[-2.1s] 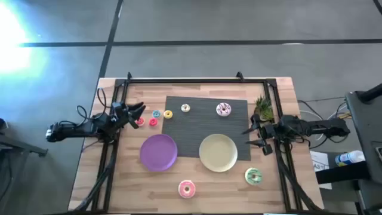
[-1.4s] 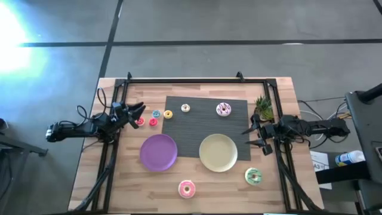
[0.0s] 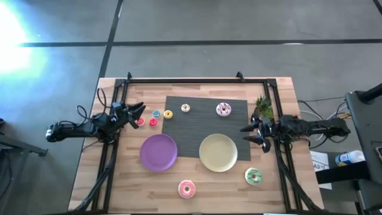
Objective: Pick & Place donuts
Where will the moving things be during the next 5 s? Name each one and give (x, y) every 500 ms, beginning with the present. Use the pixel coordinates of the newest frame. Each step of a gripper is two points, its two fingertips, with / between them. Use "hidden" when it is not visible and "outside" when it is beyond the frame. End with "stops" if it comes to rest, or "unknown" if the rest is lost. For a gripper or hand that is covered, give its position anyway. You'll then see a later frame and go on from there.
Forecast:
large green donut: (253, 176) (253, 176) (253, 176) (253, 176) (253, 176) (253, 176) (250, 174) (236, 165) (224, 157) (224, 159) (224, 161)
robot's right gripper: (243, 138)/(240, 132) (243, 127)/(241, 126) (237, 139)/(238, 138) (253, 161)/(256, 156) (255, 174)/(255, 166) (253, 176)/(253, 166) (254, 173)/(255, 167) (247, 175)/(247, 175) (225, 155)/(225, 155) (226, 160)/(229, 155) (222, 126)/(228, 123)

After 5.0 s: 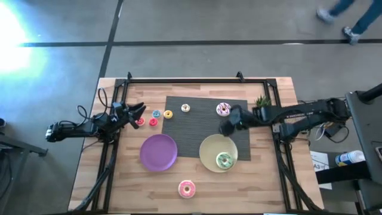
large purple-striped donut: (224, 109) (224, 109) (224, 109) (223, 108) (220, 103) (221, 143) stops
robot's left gripper: (144, 104)/(146, 107) (144, 105)/(146, 107) (144, 105)/(146, 107) (144, 105)/(146, 107) (144, 105)/(146, 107) (144, 105)/(146, 107) (144, 105)/(146, 107) (144, 105)/(146, 107) (144, 105)/(146, 107) (144, 104)/(144, 104) (140, 99)/(138, 99)
robot's right gripper: (222, 126)/(228, 123) (224, 110)/(231, 108) (223, 108)/(229, 105) (226, 110)/(228, 109) (222, 103)/(222, 103) (223, 141)/(223, 141) (223, 145)/(225, 142) (221, 140)/(226, 133) (211, 128)/(216, 123) (211, 127)/(216, 122) (211, 124)/(215, 120)

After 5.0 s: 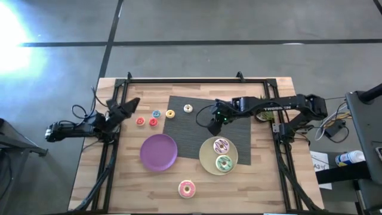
robot's left gripper: (140, 99)/(138, 99) (149, 115)/(152, 115) (164, 131)/(165, 134) (169, 150)/(169, 155) (183, 167)/(183, 172) (175, 163)/(175, 167) (160, 150)/(160, 154) (156, 153)/(156, 157) (156, 153)/(156, 157) (156, 152)/(156, 156) (157, 150)/(157, 154)
robot's right gripper: (211, 124)/(215, 120) (209, 122)/(214, 118) (210, 129)/(213, 123) (210, 136)/(213, 130) (220, 146)/(223, 140) (203, 163)/(203, 155) (186, 180)/(188, 172) (187, 189)/(188, 181) (186, 187)/(188, 181) (205, 158)/(205, 158) (213, 154)/(214, 153)

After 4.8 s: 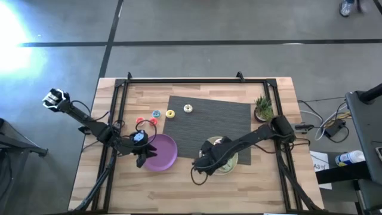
small white donut: (188, 109) (188, 109) (188, 109) (188, 109) (188, 109) (188, 108) (189, 106) (185, 110) (162, 132) (155, 137) (155, 137)
robot's left gripper: (157, 151)/(157, 155) (158, 149)/(158, 153) (159, 143)/(160, 146) (172, 108)/(174, 109) (183, 103)/(185, 105) (186, 105)/(189, 107) (189, 102)/(190, 103) (187, 106)/(187, 106) (159, 135)/(159, 135) (153, 136)/(155, 138) (140, 120)/(143, 122)
robot's right gripper: (216, 155)/(217, 155) (211, 155)/(216, 149) (211, 153)/(218, 145) (212, 145)/(220, 139) (213, 143)/(220, 137) (213, 142)/(221, 136) (215, 142)/(222, 136) (215, 141)/(223, 136) (213, 142)/(220, 136) (209, 142)/(216, 136) (209, 142)/(215, 136)

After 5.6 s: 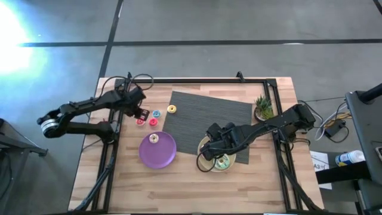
small pink donut with red icing: (140, 121) (142, 120) (144, 119) (148, 131) (146, 148) stops
small hot-pink donut: (153, 122) (153, 122) (153, 122) (153, 122) (153, 122) (153, 122) (154, 122) (154, 122) (154, 122) (156, 124) (159, 137)
robot's left gripper: (138, 113)/(141, 114) (140, 119)/(143, 119) (142, 119)/(143, 119) (149, 124)/(149, 124) (147, 145)/(147, 145) (146, 145)/(149, 148) (148, 128)/(151, 130) (151, 120)/(154, 121) (156, 120)/(158, 121) (161, 120)/(161, 120) (159, 139)/(159, 139)

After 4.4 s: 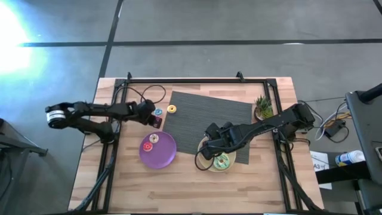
small hot-pink donut: (156, 121) (158, 137) (163, 138) stops
small blue donut: (158, 112) (158, 112) (158, 112) hidden (158, 112) (158, 111) (159, 110) (155, 128) (151, 146) (151, 155) (153, 156)
robot's left gripper: (159, 121)/(159, 121) (158, 137)/(158, 137) (164, 138)/(164, 138) (157, 121)/(159, 124) (153, 106)/(156, 107) (153, 107)/(157, 108) (158, 109)/(161, 110) (160, 111)/(160, 111) (153, 139)/(153, 139) (153, 155)/(154, 158) (157, 124)/(160, 128)

